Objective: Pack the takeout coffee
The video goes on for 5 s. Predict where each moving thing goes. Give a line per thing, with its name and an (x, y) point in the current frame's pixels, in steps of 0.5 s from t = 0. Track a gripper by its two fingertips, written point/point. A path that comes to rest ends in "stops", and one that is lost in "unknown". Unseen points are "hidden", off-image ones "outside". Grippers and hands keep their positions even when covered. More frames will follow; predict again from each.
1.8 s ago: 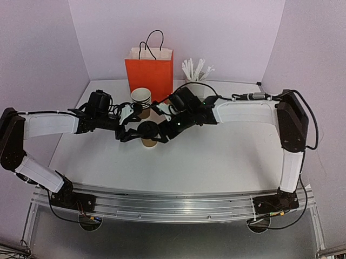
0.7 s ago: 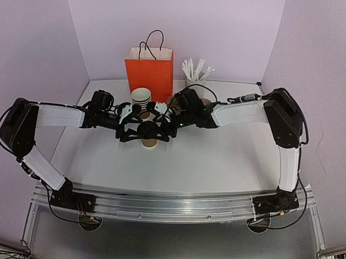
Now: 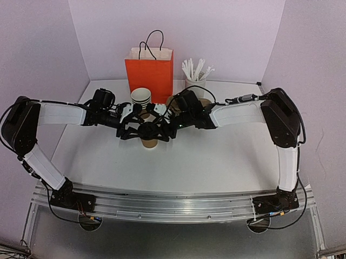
brown coffee cup with black lid: (149, 134) (150, 135) (150, 134) (153, 133) (155, 132) (156, 131) (156, 131) (156, 131) (155, 133) (157, 129) (165, 112)
right gripper: (150, 138)/(152, 124) (150, 138)/(152, 124) (150, 138)/(152, 124) (151, 135)/(154, 122) (152, 135)/(154, 122) (152, 134)/(155, 121) (154, 133)/(155, 120) (153, 134)/(156, 121) (152, 135)/(155, 122) (152, 132)/(156, 118) (163, 112)/(164, 100)

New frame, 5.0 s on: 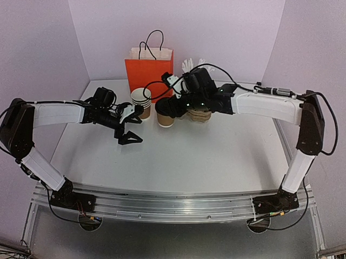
brown coffee cup with black lid: (165, 112) (191, 91) (233, 81) (245, 106) (245, 111) stops
left gripper: (143, 141)/(142, 121) (143, 140)/(142, 121) (142, 140)/(142, 120) (142, 140)/(141, 120) (142, 140)/(141, 120) (141, 132)/(139, 113) (140, 113)/(134, 95) (133, 101)/(121, 85) stops
right gripper: (163, 112)/(164, 100) (187, 92)/(189, 80) (227, 81)/(227, 72) (238, 100)/(252, 101) (236, 105)/(252, 107) (226, 97)/(240, 96) (204, 80)/(206, 71) (185, 97)/(203, 97) (182, 102)/(200, 103) (183, 104)/(197, 105) (183, 106)/(195, 107)

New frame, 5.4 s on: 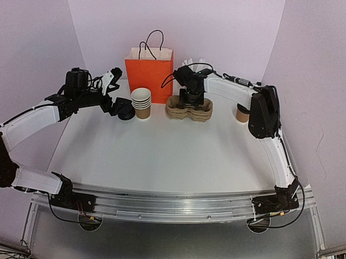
cardboard cup carrier: (189, 106) (189, 105) (190, 104) (191, 101) (190, 101) (190, 104) (191, 104) (192, 96) (196, 83) (197, 86) (198, 90)
left gripper: (131, 101)/(119, 86) (131, 101)/(119, 86) (131, 101)/(120, 86) (131, 101)/(120, 86) (131, 102)/(120, 87) (132, 103)/(121, 87) (132, 103)/(121, 87) (130, 93)/(118, 77) (130, 64)/(122, 47) (134, 64)/(130, 50) (139, 66)/(138, 58)
right gripper: (185, 106)/(193, 107) (187, 106)/(191, 106) (188, 104)/(192, 105) (189, 100)/(193, 101) (188, 101)/(192, 101) (188, 104)/(192, 104) (189, 103)/(193, 104) (190, 96)/(195, 97) (195, 83)/(198, 83) (196, 86)/(199, 85) (197, 90)/(201, 90)

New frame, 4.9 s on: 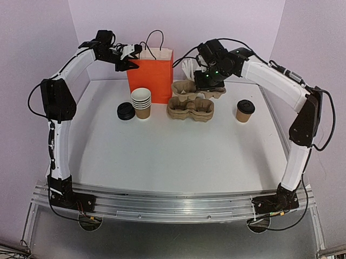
cardboard cup carrier: (198, 90) (198, 90) (206, 76) (225, 67) (234, 73) (230, 80) (225, 83) (224, 85) (226, 89) (218, 95) (202, 103)
orange paper bag: (150, 75) (145, 71) (136, 33) (148, 58) (165, 119) (168, 131) (168, 129) (168, 129) (168, 129) (166, 128) (164, 124)
left gripper: (139, 67)/(138, 58) (138, 64)/(137, 62) (122, 31)/(121, 29) (121, 46)/(120, 43) (149, 109)/(148, 107) (155, 133)/(154, 120) (144, 118)/(143, 93) (147, 98)/(143, 77) (153, 101)/(151, 87) (150, 104)/(150, 94) (145, 106)/(145, 99)
right gripper: (197, 90)/(201, 90) (197, 90)/(201, 90) (205, 78)/(208, 77) (225, 69)/(227, 66) (234, 76)/(235, 73) (230, 82)/(231, 78) (225, 84)/(226, 81) (224, 87)/(225, 84) (226, 90)/(227, 87) (219, 95)/(220, 91) (206, 101)/(207, 98)

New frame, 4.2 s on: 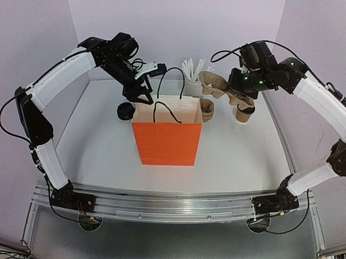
cardboard cup carrier: (227, 90) (211, 99) (195, 107) (182, 118) (174, 132) (174, 135) (172, 139) (169, 143) (166, 147) (167, 146) (168, 144)
orange paper bag: (168, 129) (165, 126) (162, 123) (162, 122) (164, 124) (164, 136) (165, 141) (166, 143) (167, 145) (168, 142) (171, 141)
left gripper: (153, 103)/(152, 91) (148, 105)/(147, 96) (143, 107)/(143, 102) (142, 112)/(141, 108) (144, 118)/(143, 115) (145, 136)/(144, 133) (146, 138)/(145, 135) (147, 136)/(146, 133) (149, 134)/(147, 132) stops
right gripper: (227, 91)/(228, 88) (213, 98)/(214, 95) (200, 104)/(200, 101) (189, 115)/(189, 112) (179, 130)/(179, 126) (177, 132)/(177, 128) (174, 138)/(175, 135) (171, 146)/(172, 144) (167, 153)/(170, 152) (166, 150)/(169, 149) (167, 145)/(170, 144)

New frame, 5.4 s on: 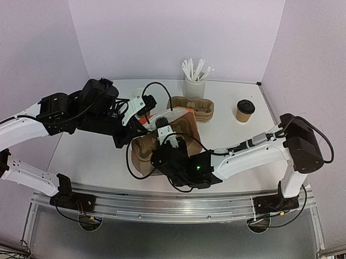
cardboard cup carrier: (163, 144) (165, 147) (164, 148) (164, 147) (162, 140) (159, 138) (160, 140) (161, 144) (161, 143) (165, 146) (167, 152)
orange paper bag: (166, 142) (166, 147) (165, 152) (165, 152) (164, 146) (162, 143) (162, 145) (162, 149) (162, 147) (166, 150) (165, 155)
left gripper: (150, 133)/(148, 131) (146, 128)/(145, 126) (145, 132)/(144, 129) (146, 134)/(145, 132) (146, 130)/(145, 128) (144, 129)/(143, 127) (144, 130)/(143, 128) (142, 130)/(142, 128) (142, 127)/(141, 125) (143, 128)/(142, 126) (142, 130)/(141, 128)
right gripper: (162, 145)/(164, 144) (163, 147)/(165, 146) (161, 146)/(163, 145) (161, 145)/(164, 144) (160, 140)/(163, 139) (158, 138)/(162, 136) (154, 141)/(165, 137) (148, 148)/(169, 140) (143, 154)/(169, 138) (150, 164)/(173, 142) (159, 179)/(168, 150)

